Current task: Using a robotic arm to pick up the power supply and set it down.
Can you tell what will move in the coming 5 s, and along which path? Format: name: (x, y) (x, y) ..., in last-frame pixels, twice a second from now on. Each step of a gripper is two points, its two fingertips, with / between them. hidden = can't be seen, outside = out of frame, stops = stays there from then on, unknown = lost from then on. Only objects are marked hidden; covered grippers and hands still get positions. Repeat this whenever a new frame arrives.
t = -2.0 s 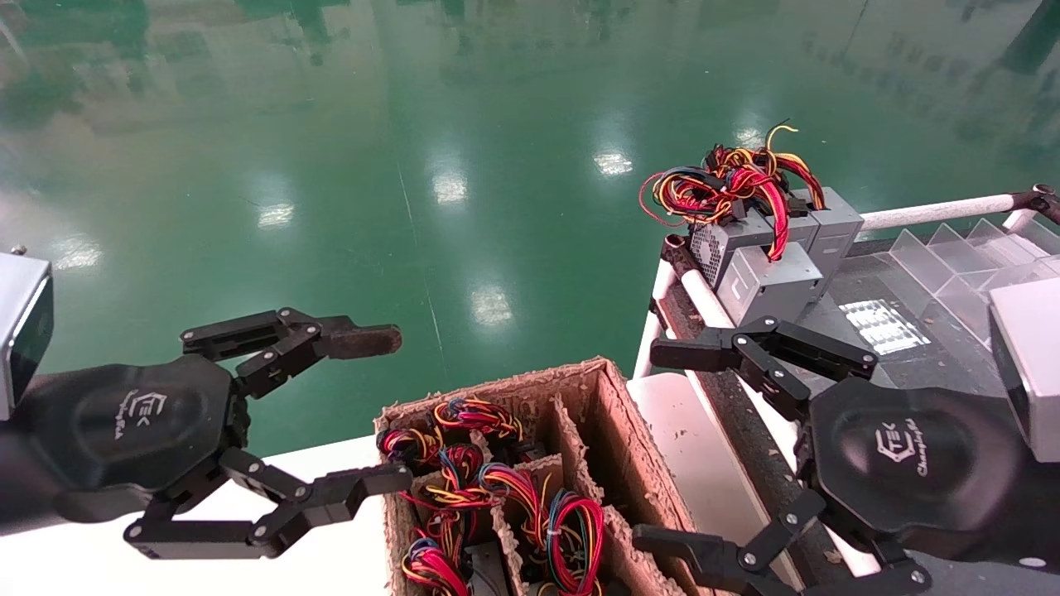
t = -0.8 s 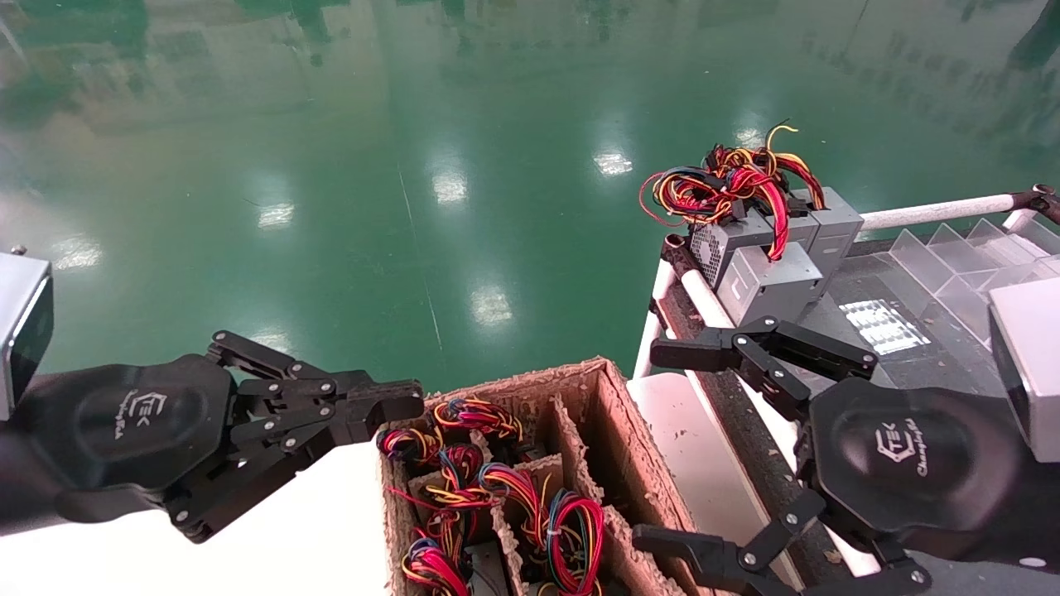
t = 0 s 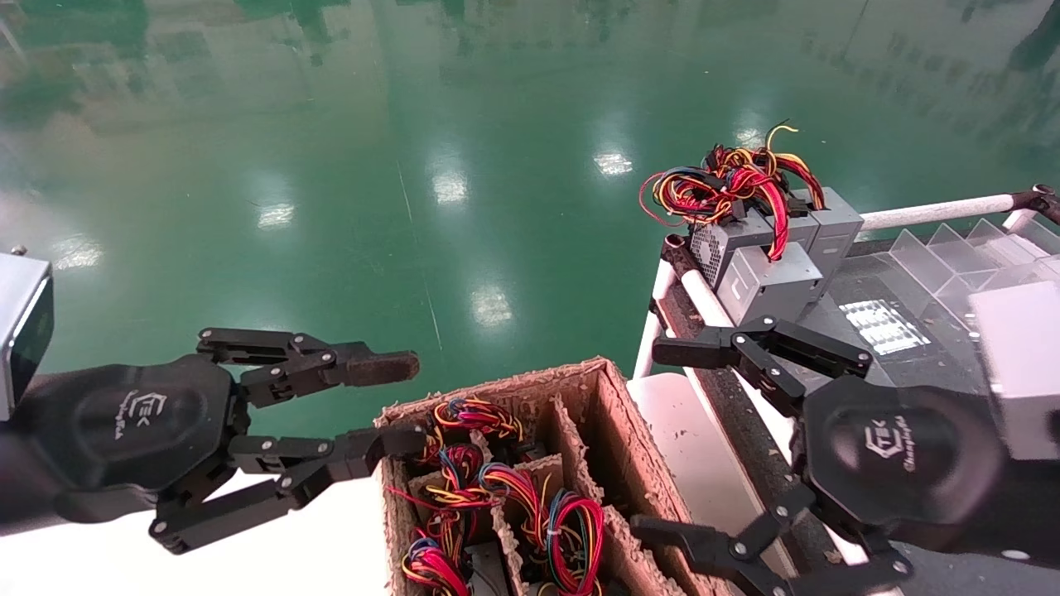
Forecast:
grey power supply with cables: (568, 568) (568, 568) (568, 568) (568, 568) (569, 569) (570, 570) (577, 563) (590, 541) (604, 520) (687, 400) (844, 309)
robot's left gripper: (404, 357)/(402, 319) (392, 393)/(389, 292) (377, 419)/(375, 276) stops
robot's right gripper: (644, 518)/(656, 392) (623, 536)/(626, 435) (600, 559)/(588, 470) (598, 559)/(583, 478) (594, 559)/(582, 500) (577, 537)/(572, 513) (570, 517)/(569, 510) (574, 487)/(573, 481) (600, 415)/(600, 406) (742, 205)/(745, 196) (932, 131)/(937, 123)

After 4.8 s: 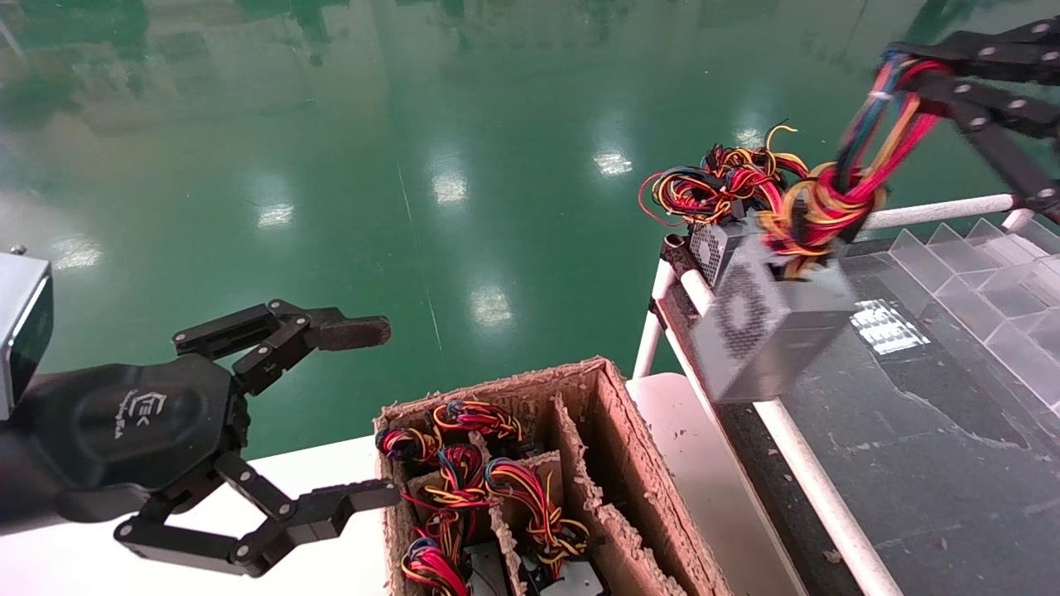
grey power supply with cables: (783, 296) (934, 328) (891, 303) (848, 278) (838, 277) (829, 276) stops
robot's right gripper: (858, 135)/(863, 126) (1008, 152)/(1013, 145) (990, 159)/(995, 153) (910, 147)/(914, 142) (870, 145)/(874, 140) (866, 150)/(871, 143) (863, 171)/(877, 149) (845, 160)/(883, 116) (819, 179)/(867, 119) (767, 232)/(809, 160) (698, 350)/(724, 257)

